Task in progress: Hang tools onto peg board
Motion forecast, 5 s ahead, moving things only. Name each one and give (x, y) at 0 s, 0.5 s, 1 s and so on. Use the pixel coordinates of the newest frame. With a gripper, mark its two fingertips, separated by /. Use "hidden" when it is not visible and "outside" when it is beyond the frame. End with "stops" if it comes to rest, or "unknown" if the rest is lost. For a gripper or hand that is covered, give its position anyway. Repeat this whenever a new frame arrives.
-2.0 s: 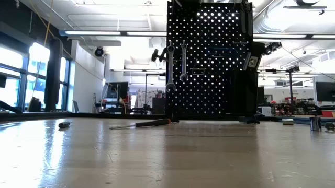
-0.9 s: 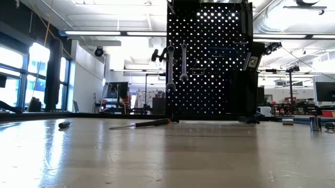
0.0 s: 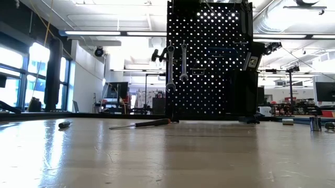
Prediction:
red T-handle hex key: (208, 5) (204, 8) (202, 9) (202, 9) (202, 9) (213, 9) (228, 6) (239, 4) (243, 5) stops
robot's left gripper: outside outside outside outside outside outside outside outside (112, 8)/outside (118, 4)/outside (119, 5)/outside

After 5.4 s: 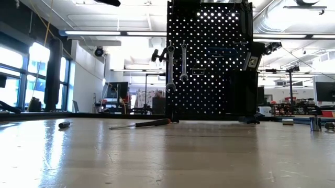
red T-handle hex key: (244, 6) (245, 7) (245, 8) (241, 8) (237, 12) (238, 20) (238, 28) (240, 38) (241, 42) stops
robot's left gripper: (121, 6)/outside outside (125, 12)/(116, 8) (127, 9)/(119, 5) (126, 11)/(118, 6) (127, 10)/(119, 5) (127, 10)/(119, 5) (127, 11)/(119, 6) stops
robot's right gripper: outside outside outside (241, 3)/(242, 3) (235, 11)/(236, 11) (238, 20)/(239, 19) (235, 29)/(236, 29) (237, 38)/(238, 38) (240, 43)/(241, 43) (239, 44)/(242, 44) (239, 33)/(242, 33)

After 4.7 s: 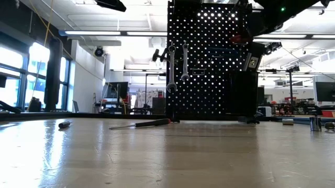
long black screwdriver with red cap: (142, 124) (142, 124) (142, 124) (142, 124) (142, 124) (142, 124) (150, 124) (164, 100) (165, 53) (164, 11) (165, 8)
robot's left gripper: (126, 11)/(118, 6) (125, 13)/(117, 8) (123, 14)/(114, 8) (118, 38)/(107, 31) (134, 69)/(132, 64) (150, 113)/(154, 114) (154, 132)/(156, 134) (157, 118)/(157, 119) (182, 26)/(182, 25) outside outside
robot's right gripper: (239, 42)/(242, 41) (239, 23)/(243, 24) (239, 7)/(240, 10) outside (247, 1)/(240, 11) (250, 40)/(242, 48) (255, 75)/(248, 79) (254, 70)/(250, 73) (236, 0)/(233, 11) outside outside

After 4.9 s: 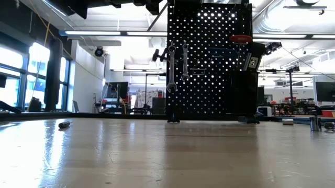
long black screwdriver with red cap: (165, 8) (165, 8) (165, 8) (180, 9) (218, 16) (231, 22) (235, 28) (235, 34) (236, 35) (239, 43) (243, 65)
robot's left gripper: outside outside outside outside outside (176, 9)/(176, 5) (175, 16)/(174, 11) (174, 18)/(173, 13) (173, 21)/(172, 17) (172, 23)/(171, 19) (155, 53)/(151, 52)
robot's right gripper: outside outside outside outside outside outside (222, 28)/(223, 28) (221, 39)/(221, 39) (222, 44)/(223, 44) (225, 46)/(226, 45) (224, 39)/(224, 39)

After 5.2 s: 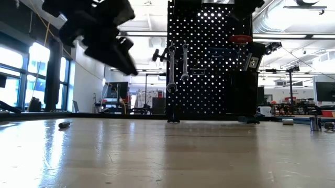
small black screwdriver: (65, 125) (65, 125) (65, 125) (62, 125) (69, 124) (105, 78) (136, 33) hidden hidden hidden hidden
robot's left gripper: (137, 73)/(130, 73) (83, 104)/(68, 106) (76, 105)/(59, 106) (69, 125)/(50, 126) (67, 131)/(64, 131) (111, 86)/(110, 86) outside outside outside outside outside
robot's right gripper: (223, 34)/(223, 34) (237, 18)/(236, 19) outside/(253, 4) outside outside (276, 6)/(268, 12) outside outside outside outside outside

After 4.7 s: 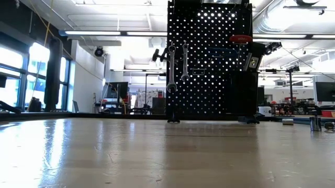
robot's left gripper: outside outside outside outside outside outside outside outside outside outside (173, 24)/(163, 15)
robot's right gripper: outside outside outside outside outside (180, 5)/(180, 5) (183, 9)/(183, 9) (183, 8)/(185, 9) outside outside outside/(283, 1)

